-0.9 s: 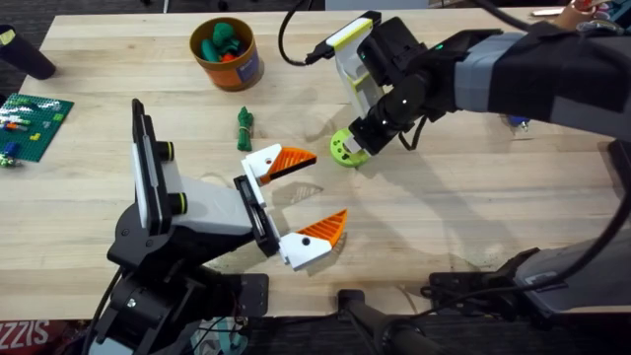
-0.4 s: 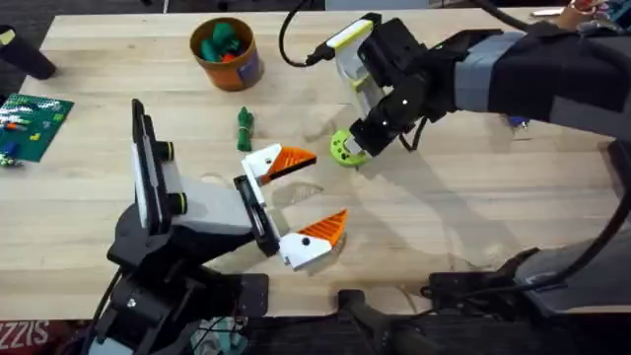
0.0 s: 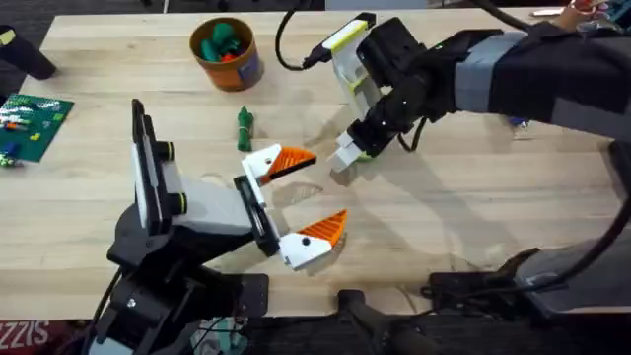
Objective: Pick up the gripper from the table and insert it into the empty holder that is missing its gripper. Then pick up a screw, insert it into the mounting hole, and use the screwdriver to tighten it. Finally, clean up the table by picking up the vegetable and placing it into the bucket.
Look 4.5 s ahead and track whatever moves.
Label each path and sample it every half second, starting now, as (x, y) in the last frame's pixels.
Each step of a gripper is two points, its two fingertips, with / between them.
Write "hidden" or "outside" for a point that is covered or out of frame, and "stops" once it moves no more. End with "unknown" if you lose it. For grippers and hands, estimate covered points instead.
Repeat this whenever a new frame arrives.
right gripper: (329, 161)/(336, 170) (334, 154)/(342, 164) (337, 169)/(345, 178) (340, 172)/(348, 180) (338, 172)/(346, 180) (345, 167)/(352, 175) (350, 162)/(356, 169) (354, 159)/(360, 165) (353, 157)/(359, 164) (352, 144)/(359, 151)

